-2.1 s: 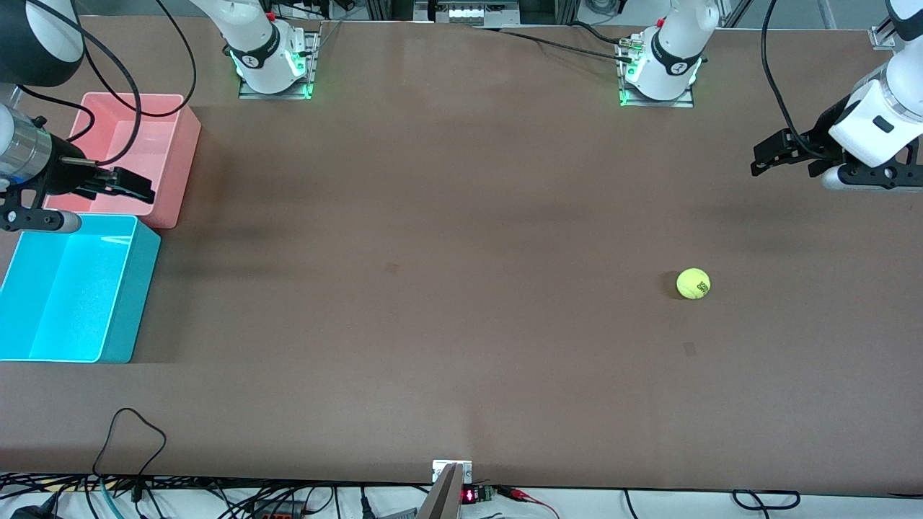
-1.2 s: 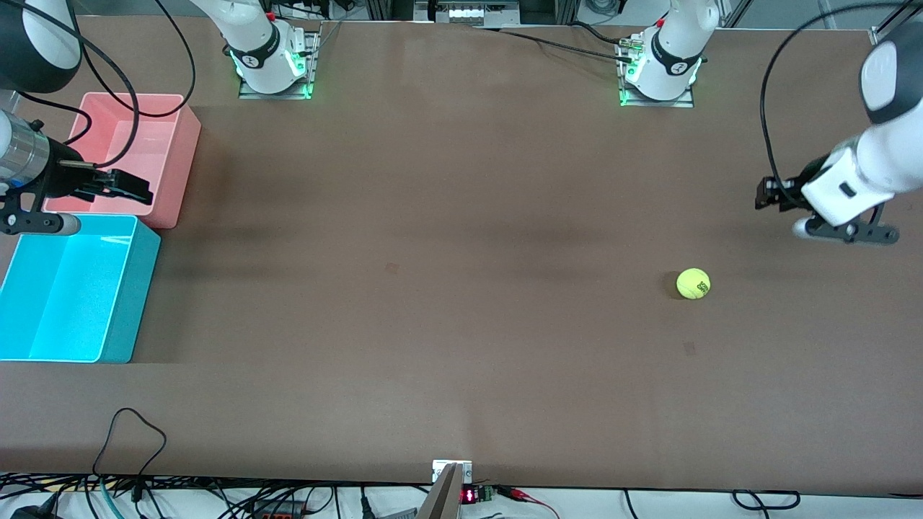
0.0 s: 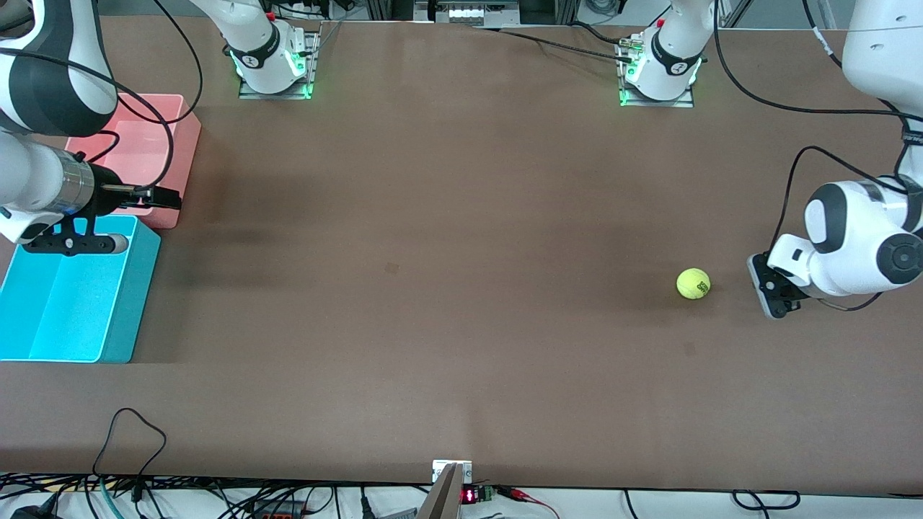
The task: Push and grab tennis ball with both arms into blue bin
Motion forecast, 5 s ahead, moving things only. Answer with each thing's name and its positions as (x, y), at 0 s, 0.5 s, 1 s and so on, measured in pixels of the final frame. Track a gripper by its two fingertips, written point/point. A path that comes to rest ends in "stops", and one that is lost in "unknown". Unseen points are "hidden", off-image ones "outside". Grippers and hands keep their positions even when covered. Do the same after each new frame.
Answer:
yellow tennis ball: (694, 284) (694, 284) (685, 284) (631, 284) (531, 279) (436, 272) (364, 259) (312, 242) (290, 225) (273, 216) (263, 215)
robot's left gripper: (756, 284)/(756, 285) (750, 291)/(750, 292) (740, 289)/(740, 290) (649, 284)/(649, 284) (692, 295)/(693, 295) (735, 307)/(735, 308) (725, 296)/(726, 297) (719, 282)/(728, 287) (760, 259)/(810, 263) (776, 222)/(834, 221) (767, 205)/(823, 206)
robot's right gripper: (128, 203)/(177, 204) (139, 204)/(187, 204) (169, 218)/(213, 217) (199, 230)/(240, 227) (206, 232)/(246, 225) (204, 241)/(235, 216) (207, 243)/(226, 209) (208, 234)/(236, 208) (215, 225)/(248, 205) (223, 218)/(255, 200) (227, 218)/(259, 201)

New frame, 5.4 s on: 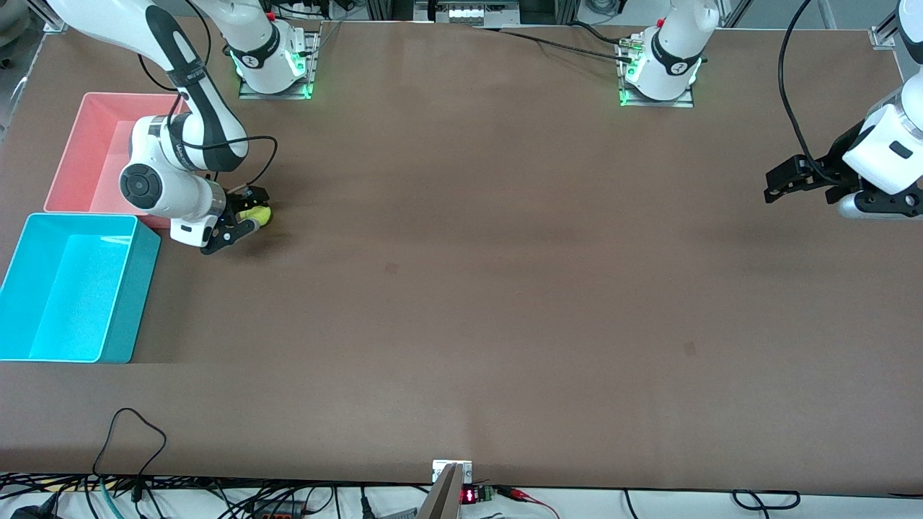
yellow tennis ball: (255, 215) (258, 212) (258, 212) (248, 216) (238, 220) (216, 224) (154, 227) (91, 230) (93, 235) (100, 239) (103, 243)
robot's right gripper: (232, 222)/(263, 204) (235, 221)/(266, 203) (243, 221)/(272, 203) (248, 220)/(272, 205) (249, 221)/(270, 208) (200, 235)/(225, 224) (93, 237)/(124, 231) (69, 237)/(100, 234) (85, 242)/(113, 239) (92, 244)/(120, 241) (80, 247)/(121, 243)

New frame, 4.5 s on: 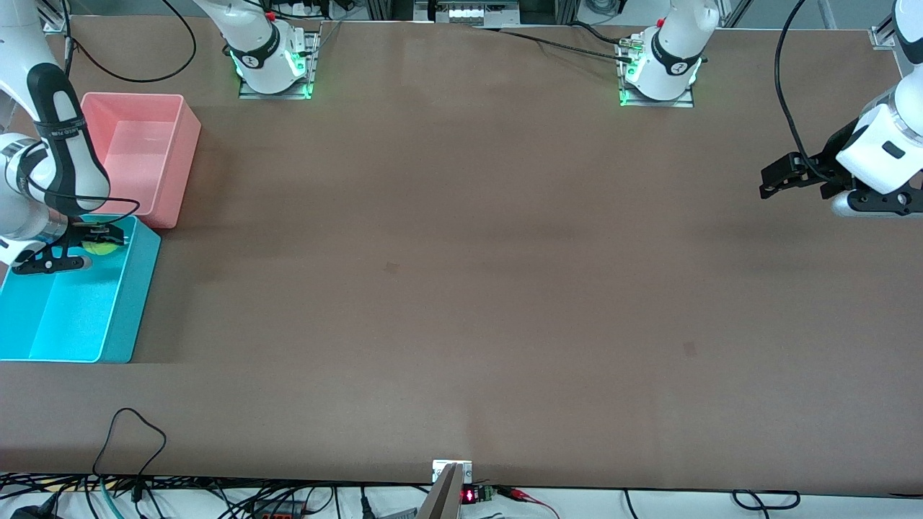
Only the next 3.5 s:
robot's right gripper: (92, 245)/(121, 242) (79, 248)/(120, 244) (42, 253)/(90, 248) (57, 219)/(112, 210) (83, 183)/(138, 175) (84, 195)/(140, 187) (74, 190)/(132, 182) (80, 188)/(136, 180)

